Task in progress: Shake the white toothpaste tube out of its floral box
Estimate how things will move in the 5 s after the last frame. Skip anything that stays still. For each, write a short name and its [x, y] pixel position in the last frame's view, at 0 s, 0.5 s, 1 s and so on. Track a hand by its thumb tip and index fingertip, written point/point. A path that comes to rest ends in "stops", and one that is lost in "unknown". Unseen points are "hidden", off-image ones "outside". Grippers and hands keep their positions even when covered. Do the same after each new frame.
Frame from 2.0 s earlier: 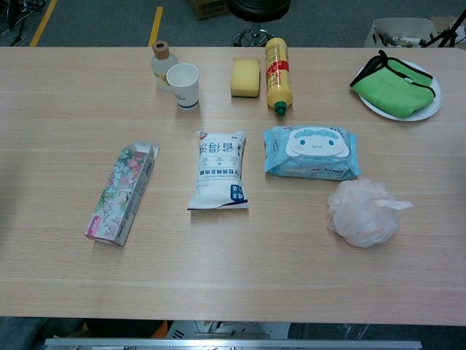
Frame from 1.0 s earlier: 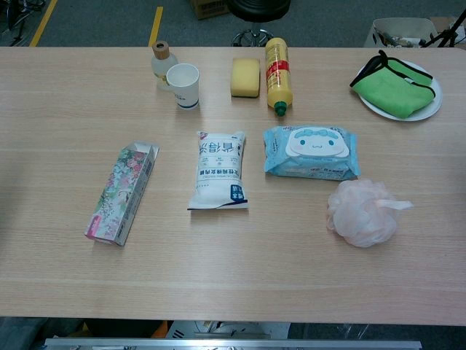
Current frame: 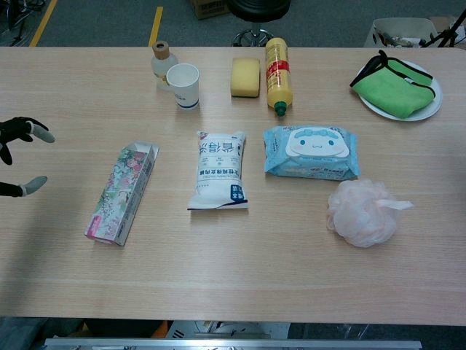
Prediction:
floral toothpaste box: [122, 194] [122, 194] [122, 194] [122, 194] [122, 194] [120, 191] [116, 185] [111, 178] [110, 178] [108, 177] [106, 176]
five-fingered robot hand: [46, 179]/[53, 141] [77, 182]/[86, 145] [102, 187]/[111, 150] [120, 198]/[130, 159] [133, 205]/[144, 168] [125, 209]/[137, 173] [107, 202]/[119, 167] [95, 196]/[107, 159] [106, 198]/[122, 151] [103, 190]/[116, 139] [99, 192]/[111, 145]

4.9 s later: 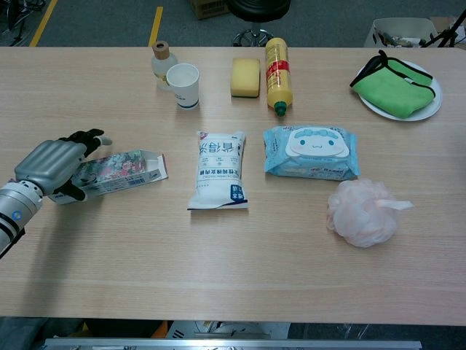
floral toothpaste box: [106, 176] [106, 176] [106, 175] [101, 171] [89, 143] [73, 126] [58, 96] [58, 100] [60, 117] [54, 120] [82, 160]
five-fingered robot hand: [100, 192]/[111, 143] [97, 192]/[108, 154] [98, 191]/[107, 158] [93, 188]/[104, 154] [79, 159]/[93, 125] [55, 142]/[76, 111] [36, 111]/[63, 83] [36, 116]/[59, 85] [52, 133]/[67, 97] [41, 138]/[54, 98] [38, 150]/[52, 97]

